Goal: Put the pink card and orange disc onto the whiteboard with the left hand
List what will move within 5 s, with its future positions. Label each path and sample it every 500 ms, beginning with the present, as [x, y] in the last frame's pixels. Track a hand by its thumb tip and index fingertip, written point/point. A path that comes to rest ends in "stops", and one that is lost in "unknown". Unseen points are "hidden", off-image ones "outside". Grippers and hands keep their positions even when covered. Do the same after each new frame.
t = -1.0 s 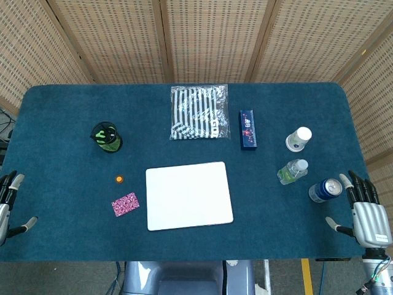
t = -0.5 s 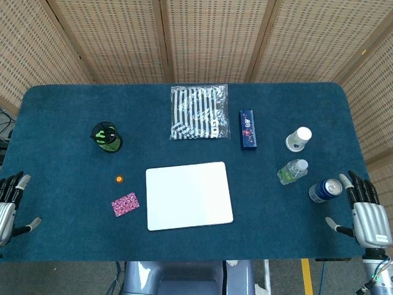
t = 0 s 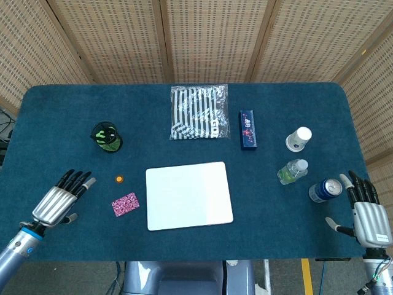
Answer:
pink patterned card: [125, 204] [125, 204] [125, 204] [125, 204] [123, 206] [121, 201] [128, 196] [151, 193] [179, 189] stops
left robot hand: [76, 215]/[95, 179] [112, 200]/[127, 187] [123, 202]/[133, 193] [127, 202]/[134, 197] [126, 202]/[134, 197] [123, 196]/[130, 191] [132, 192]/[139, 186] [154, 188]/[162, 182] [182, 187]/[195, 171] [157, 181]/[170, 165] [122, 179]/[130, 163]

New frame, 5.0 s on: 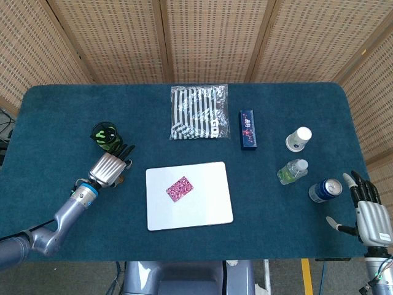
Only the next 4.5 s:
small orange disc: [119, 179] [119, 179] [119, 179] [119, 179] [119, 179] [123, 176] [156, 181] [176, 187] stops
left robot hand: [122, 179]/[130, 163] [115, 182]/[124, 168] [113, 184]/[121, 171] [115, 184]/[123, 173] [117, 184]/[123, 175] [120, 181]/[127, 171] [153, 184]/[161, 175] [173, 191]/[182, 180] [170, 191]/[190, 168] [127, 189]/[138, 154]

